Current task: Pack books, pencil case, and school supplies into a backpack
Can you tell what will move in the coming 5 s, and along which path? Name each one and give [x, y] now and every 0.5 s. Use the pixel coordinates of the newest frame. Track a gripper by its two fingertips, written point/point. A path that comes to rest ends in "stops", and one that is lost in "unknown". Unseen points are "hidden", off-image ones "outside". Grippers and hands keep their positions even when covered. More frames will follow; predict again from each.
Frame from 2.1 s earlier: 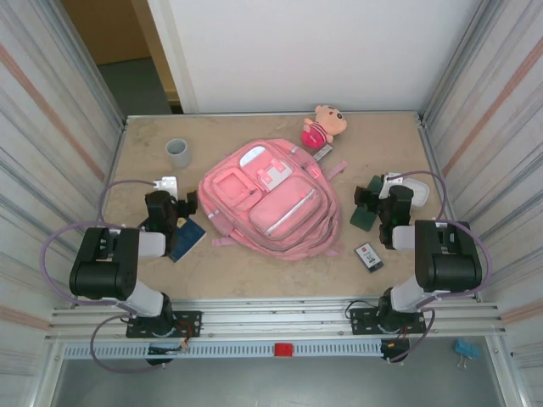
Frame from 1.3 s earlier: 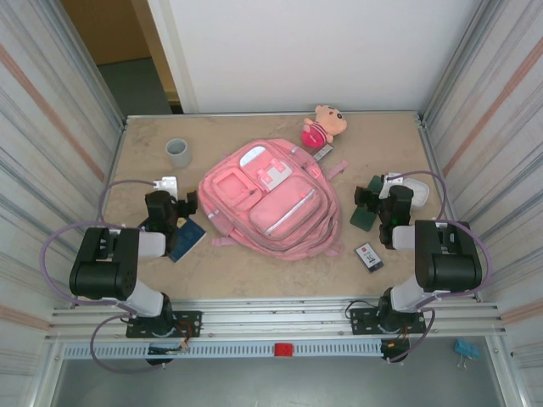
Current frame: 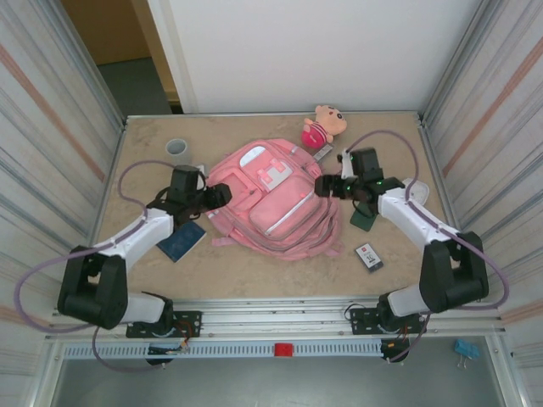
pink backpack: [271, 199] [262, 209] [255, 213] [255, 213] [255, 213] [255, 213] [253, 214] [246, 216] stops
robot's left gripper: [214, 195]/[229, 191] [210, 197]/[225, 190] [215, 184]/[237, 187] [265, 230]/[271, 253] [274, 221]/[279, 246] [274, 223]/[279, 244] [269, 228]/[270, 229] [237, 206]/[237, 207] [236, 208]/[236, 209] [234, 204]/[234, 206] [235, 199]/[235, 201]
robot's right gripper: [318, 185]/[340, 185] [287, 233]/[306, 235] [302, 210]/[322, 215] [315, 215]/[333, 223] [313, 216]/[330, 224] [311, 217]/[329, 225] [312, 211]/[329, 218] [310, 205]/[325, 203] [304, 206]/[308, 204] [309, 206]/[309, 206] [301, 208]/[303, 208]

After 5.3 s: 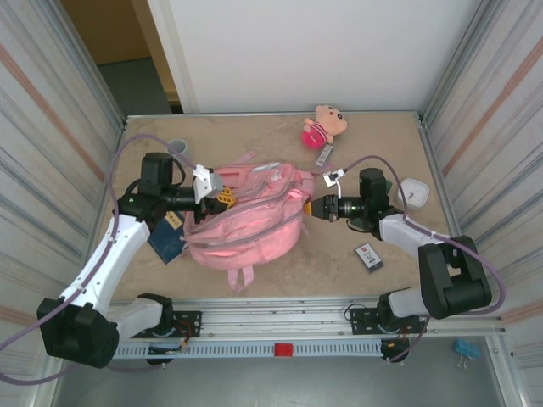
pink backpack: [247, 215] [250, 206] [253, 198] [254, 196] [256, 197] [257, 201] [258, 203] [261, 198] stops
small slim gray labeled case: [324, 155] [324, 155] [324, 155] [324, 155] [324, 155] [324, 155] [326, 155] [333, 157] stops
robot's left gripper: [236, 197]/[236, 199] [240, 190]/[240, 192] [253, 185]/[254, 186] [262, 183]/[263, 184] [258, 189]/[258, 190] [260, 196]/[260, 197] [261, 196]/[261, 198] [243, 180]/[255, 190] [256, 226]/[271, 231] [257, 232]/[273, 235] [263, 231]/[267, 231]
robot's right gripper: [302, 207]/[302, 207] [306, 205]/[306, 205] [302, 214]/[302, 214] [279, 225]/[281, 225] [291, 213]/[301, 221] [289, 201]/[297, 215] [283, 201]/[284, 202] [278, 202]/[279, 203] [272, 198]/[273, 200] stops

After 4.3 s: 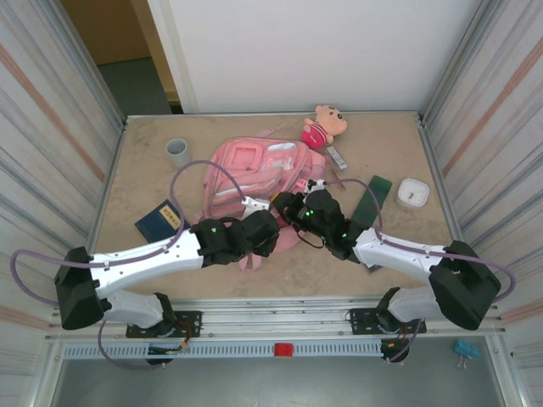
pink backpack: [261, 195] [261, 195] [261, 194] [264, 192] [265, 192] [275, 195] [277, 196] [279, 208] [280, 215] [276, 221] [261, 208]
robot's left gripper: [256, 231]/[272, 235] [260, 229]/[271, 231] [261, 231]/[262, 231] [238, 229]/[239, 229] [250, 226]/[251, 227] [245, 225]/[246, 226] [251, 227]/[251, 227] [223, 212]/[224, 212] [222, 203]/[222, 203] [203, 194]/[220, 193] [192, 195]/[210, 191]
robot's right gripper: [271, 198]/[272, 199] [270, 196]/[270, 197] [271, 194]/[271, 196] [281, 184]/[285, 193] [267, 201]/[269, 204] [286, 183]/[290, 193] [280, 195]/[281, 197] [285, 179]/[286, 180] [285, 178]/[286, 179] [277, 176]/[278, 177] [256, 181]/[257, 181]

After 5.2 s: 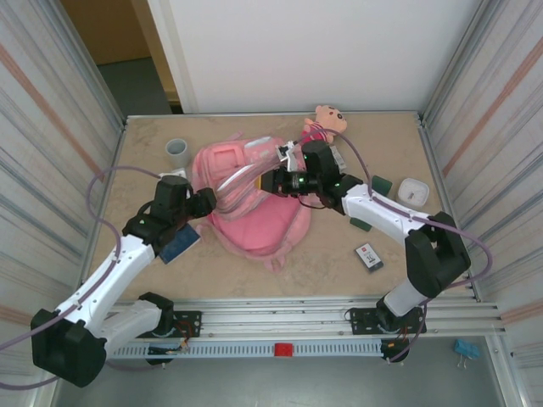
pink backpack: [253, 198] [254, 186] [254, 185] [255, 185] [265, 184] [271, 183] stops
dark blue book with yellow label: [167, 231] [167, 231] [167, 231] [167, 231] [167, 231] [167, 231] [180, 229] [199, 234] [205, 241] stops
plush doll in pink striped outfit: [323, 126] [324, 125] [324, 125] [324, 125] [333, 122] [340, 120] stops
robot's left gripper: [192, 199]/[210, 194] [196, 206]/[213, 199] [205, 208]/[221, 201] [218, 209]/[233, 202] [239, 208]/[254, 202] [170, 215]/[191, 197] [175, 238]/[196, 221] [222, 236]/[247, 229] [187, 227]/[208, 212] [173, 255]/[189, 235] [176, 256]/[192, 237]
robot's right gripper: [256, 183]/[257, 183] [267, 212]/[280, 219] [273, 200]/[287, 205] [267, 202]/[280, 206] [283, 206]/[298, 209] [233, 196]/[249, 193] [229, 199]/[245, 197] [245, 204]/[261, 202] [228, 215]/[244, 211] [219, 231]/[236, 227] [219, 239]/[231, 236]

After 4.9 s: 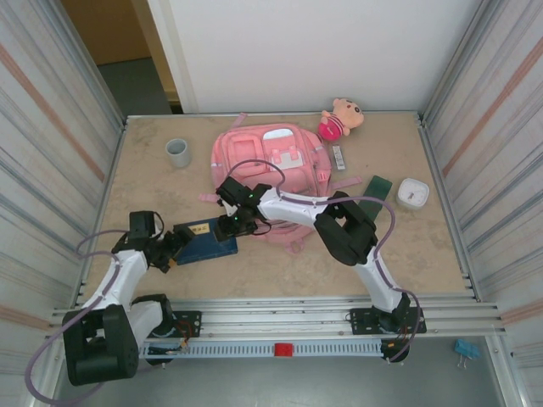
dark blue book with yellow label: [205, 241] [205, 239] [203, 237] [205, 236] [208, 235] [209, 231] [209, 228] [206, 222] [204, 196] [234, 170] [252, 176]
robot's left gripper: [176, 256]/[192, 237] [175, 247]/[192, 227] [170, 238]/[184, 217] [180, 255]/[192, 234] [181, 235]/[194, 215] [187, 245]/[197, 228] [203, 230]/[213, 216] [211, 230]/[212, 229] [204, 198]/[206, 197] [240, 178]/[240, 179] [252, 175]/[252, 177]
robot's right gripper: [219, 237]/[232, 234] [217, 259]/[232, 256] [208, 215]/[223, 209] [212, 226]/[222, 221] [212, 237]/[225, 231] [223, 230]/[229, 227] [227, 227]/[230, 226] [228, 226]/[231, 225] [233, 192]/[246, 191] [270, 172]/[281, 168] [269, 178]/[268, 172]

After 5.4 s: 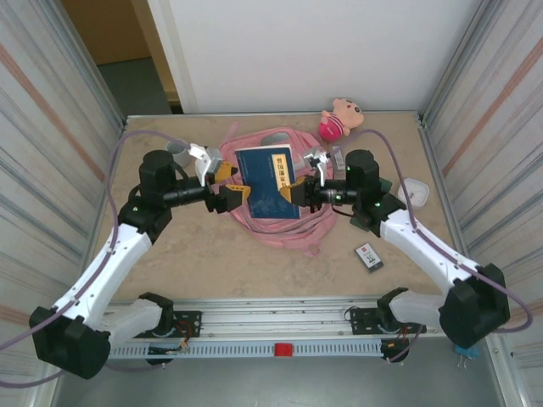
dark blue book with yellow label: [267, 181] [272, 213] [278, 204] [284, 196] [298, 183] [335, 170] [355, 172] [368, 181] [345, 199] [313, 200] [294, 191]
robot's left gripper: [238, 170]/[250, 189] [247, 190]/[252, 220] [264, 210]/[264, 212] [256, 193]/[256, 196] [263, 183]/[262, 192] [274, 177]/[283, 201] [285, 197]/[291, 222] [288, 202]/[288, 203] [282, 168]/[283, 169] [279, 163]/[280, 164] [278, 161]/[278, 161]
robot's right gripper: [282, 190]/[282, 188] [293, 218]/[293, 215] [295, 224]/[297, 209] [319, 215]/[329, 193] [309, 205]/[309, 204] [351, 177]/[352, 177] [363, 187]/[364, 188] [370, 193]/[371, 194] [364, 207]/[365, 208] [316, 208]/[316, 210] [289, 188]/[289, 190]

